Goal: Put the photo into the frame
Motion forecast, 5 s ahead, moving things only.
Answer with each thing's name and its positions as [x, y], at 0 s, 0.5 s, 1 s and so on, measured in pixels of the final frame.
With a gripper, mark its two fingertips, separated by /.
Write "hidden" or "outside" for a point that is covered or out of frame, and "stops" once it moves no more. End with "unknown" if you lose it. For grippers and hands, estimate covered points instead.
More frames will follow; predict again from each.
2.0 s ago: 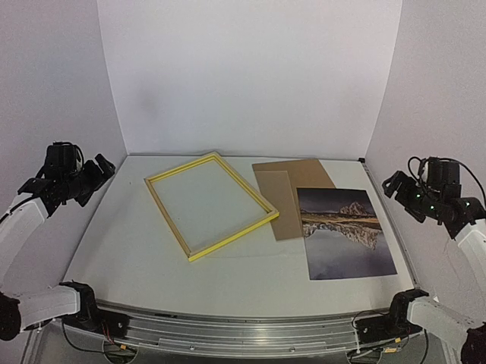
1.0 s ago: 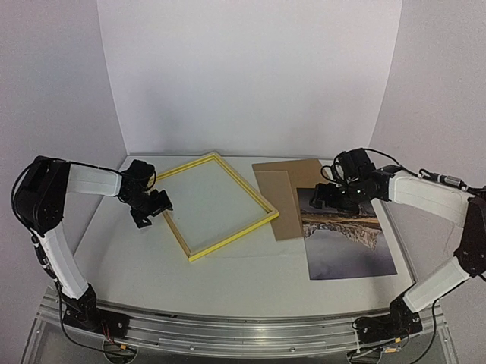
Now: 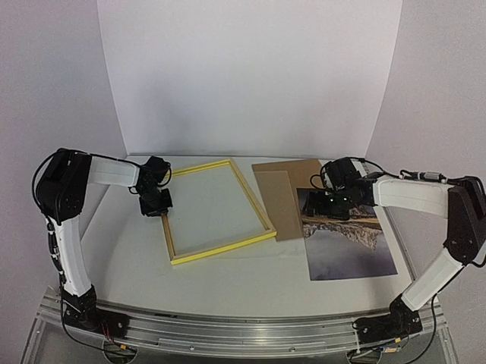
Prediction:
yellow wooden picture frame: [209, 207] [205, 221] [200, 230] stops
clear plastic sheet: [252, 212] [252, 212] [252, 212] [252, 212] [252, 212] [251, 212] [251, 211] [253, 209] [254, 204] [267, 196] [307, 155]
robot's left gripper: [162, 214]/[165, 213] [153, 217]/[157, 216] [149, 227]/[152, 227] [133, 224]/[151, 224] [161, 206]/[184, 198] [198, 228]/[215, 218] [205, 228]/[221, 217] [205, 225]/[222, 214] [209, 225]/[226, 216] [211, 227]/[228, 218] [195, 216]/[218, 209]
robot's right gripper: [304, 210]/[328, 214] [293, 213]/[317, 215] [287, 223]/[311, 225] [291, 226]/[316, 231] [290, 229]/[315, 235] [284, 230]/[305, 238] [282, 231]/[298, 239] [283, 226]/[294, 233] [278, 223]/[280, 225] [302, 206]/[302, 206] [319, 164]/[319, 165]

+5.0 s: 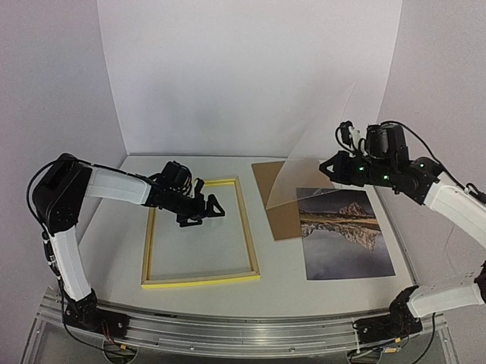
yellow wooden picture frame: [200, 230] [200, 230] [204, 230] [210, 231] [212, 231] stops
clear plastic sheet: [310, 155] [272, 157] [260, 169] [255, 174] [238, 186] [220, 200] [210, 218] [213, 226] stops
robot's left gripper: [202, 221]/[223, 213] [129, 224]/[153, 212] [140, 244]/[152, 238] [158, 248]/[164, 244] [165, 253]/[171, 248] [137, 245]/[160, 227] [114, 236]/[136, 215] [123, 236]/[145, 216] [135, 236]/[157, 218] [145, 237]/[165, 217] [151, 228]/[168, 207]
robot's right gripper: [320, 167]/[320, 167] [301, 172]/[301, 172] [287, 176]/[287, 176] [281, 182]/[281, 182] [271, 193]/[271, 193] [240, 188]/[240, 188] [226, 218]/[226, 219] [245, 233]/[245, 233] [251, 236]/[251, 236] [252, 239]/[252, 239] [254, 242]/[254, 242]

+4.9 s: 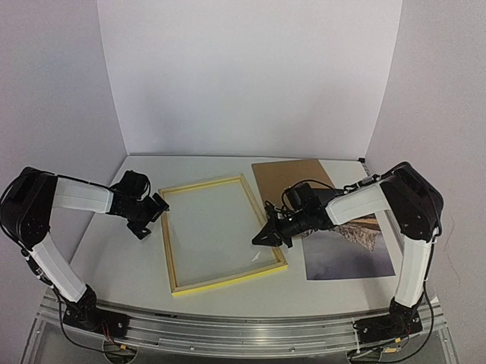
clear plastic sheet: [215, 228] [215, 228] [214, 226] [214, 224] [213, 220] [214, 222] [215, 223] [215, 221] [214, 218] stops
robot's left gripper: [150, 230]/[167, 209] [155, 222]/[172, 201] [160, 217]/[177, 196] [161, 213]/[177, 194] [161, 213]/[178, 194] [162, 212]/[180, 194] stops
robot's right gripper: [254, 242]/[254, 242] [254, 242]/[254, 243] [251, 238]/[251, 238] [247, 234]/[247, 234] [244, 221]/[244, 222] [248, 232]/[248, 232] [248, 237]/[249, 237] [247, 233]/[247, 233] [243, 225]/[243, 225] [240, 227]/[240, 227] [241, 232]/[241, 232]

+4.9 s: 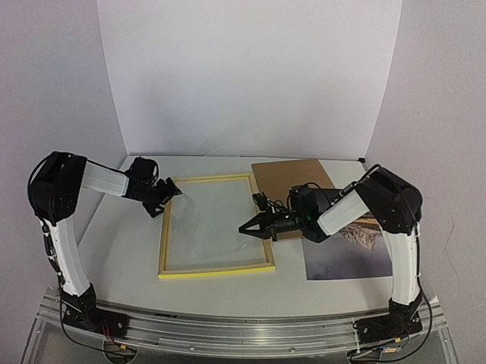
clear plastic sheet: [212, 215] [214, 218] [216, 221] [218, 223] [218, 223] [218, 223] [218, 223] [215, 223] stops
robot's left gripper: [165, 210]/[181, 194] [165, 210]/[181, 193] [167, 211]/[182, 195] [168, 211]/[183, 197] [168, 212]/[183, 197] [169, 211]/[184, 200] [168, 211]/[183, 202] [158, 212]/[180, 201] [196, 198]/[221, 188] [276, 229]/[299, 223] [288, 232]/[310, 226]
robot's right gripper: [240, 230]/[240, 230] [242, 234]/[242, 234] [244, 235]/[247, 240] [248, 230]/[258, 240] [261, 219]/[281, 229] [261, 218]/[277, 222] [261, 219]/[268, 219] [253, 219]/[268, 219] [341, 185]/[365, 199] [377, 213]/[396, 231] [371, 224]/[388, 242]

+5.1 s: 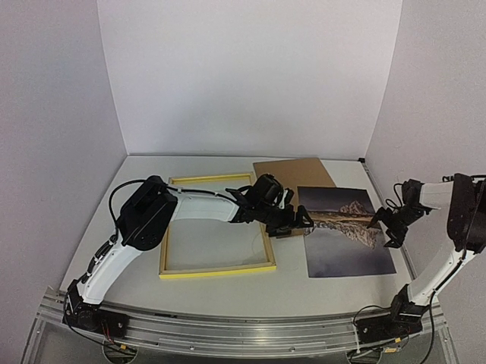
mountain landscape photo: [342, 231] [343, 232] [343, 233] [343, 233] [343, 233] [343, 233] [344, 232] [344, 230] [336, 206] [322, 192] [298, 161]
robot's left gripper: [290, 233]/[312, 225] [291, 238]/[313, 231] [295, 244]/[317, 236] [298, 246]/[321, 237] [304, 246]/[323, 230] [308, 248]/[324, 231] [311, 247]/[321, 238] [317, 243]/[317, 243] [310, 219]/[310, 219] [283, 206]/[283, 206] [251, 158]/[251, 158]
robot's right gripper: [369, 226]/[385, 244] [364, 227]/[378, 245] [361, 228]/[372, 246] [359, 230]/[369, 249] [358, 230]/[368, 249] [357, 230]/[367, 249] [357, 230]/[366, 250] [357, 232]/[367, 251] [373, 198]/[383, 218] [362, 191]/[374, 209] [368, 160]/[374, 183]

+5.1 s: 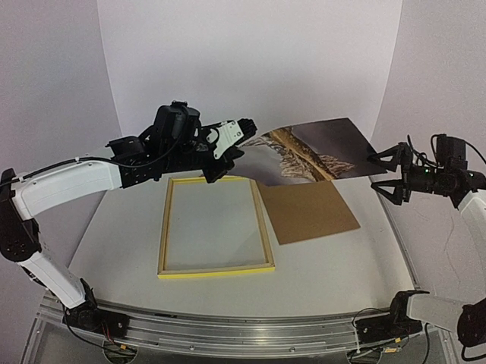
mountain landscape photo: [292, 154] [239, 204] [215, 226] [213, 229] [215, 231] [220, 239] stops
robot's left gripper: [241, 153]/[241, 153] [217, 182]/[217, 183] [219, 193]/[219, 193] [195, 177]/[195, 177] [174, 200]/[174, 200] [172, 215]/[172, 215] [172, 198]/[165, 228] [139, 118]/[153, 147] [135, 182]/[152, 172] [138, 218]/[153, 204] [147, 227]/[161, 212]
robot's right gripper: [368, 159]/[372, 184] [364, 172]/[368, 195] [311, 213]/[324, 232] [272, 218]/[287, 234] [244, 211]/[260, 225] [243, 210]/[260, 224] [246, 211]/[265, 224] [255, 208]/[275, 217] [270, 213]/[287, 220] [276, 230]/[291, 236] [277, 236]/[288, 242]

